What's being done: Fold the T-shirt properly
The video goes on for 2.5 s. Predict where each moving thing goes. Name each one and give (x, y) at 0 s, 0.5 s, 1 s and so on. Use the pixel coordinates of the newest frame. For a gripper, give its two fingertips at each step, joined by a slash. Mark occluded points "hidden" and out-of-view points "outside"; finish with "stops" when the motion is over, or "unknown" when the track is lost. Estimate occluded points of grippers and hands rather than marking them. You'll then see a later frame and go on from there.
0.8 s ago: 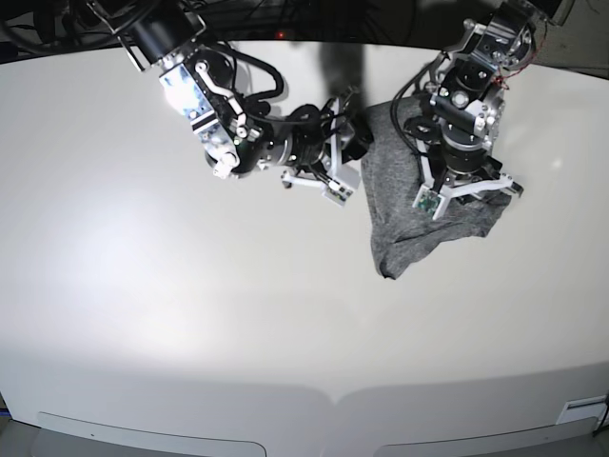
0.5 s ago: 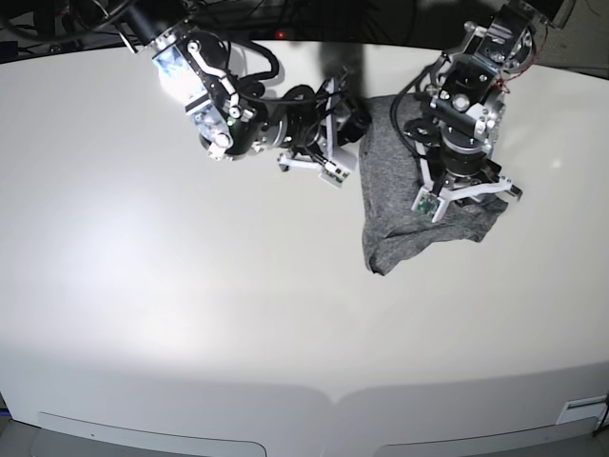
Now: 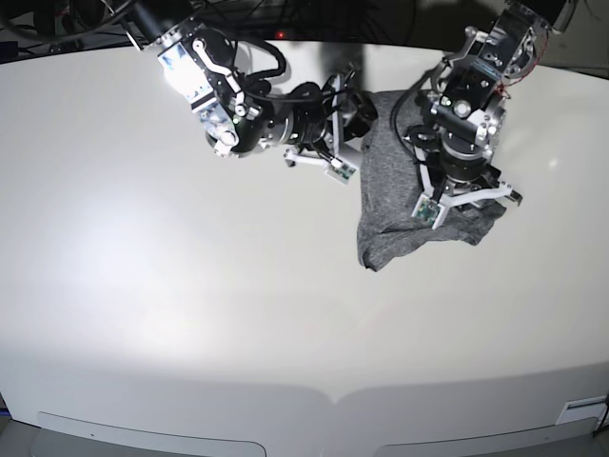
robot's left gripper: (458, 208)/(445, 199) (463, 224)/(450, 216) (458, 248)/(442, 242) (516, 219)/(503, 217) (541, 134)/(526, 128) (553, 33)/(539, 26)
robot's right gripper: (370, 98)/(362, 111) (339, 165)/(328, 175) (261, 241)/(248, 247) (203, 224)/(191, 230) (170, 152)/(157, 159) (160, 16)/(148, 22)

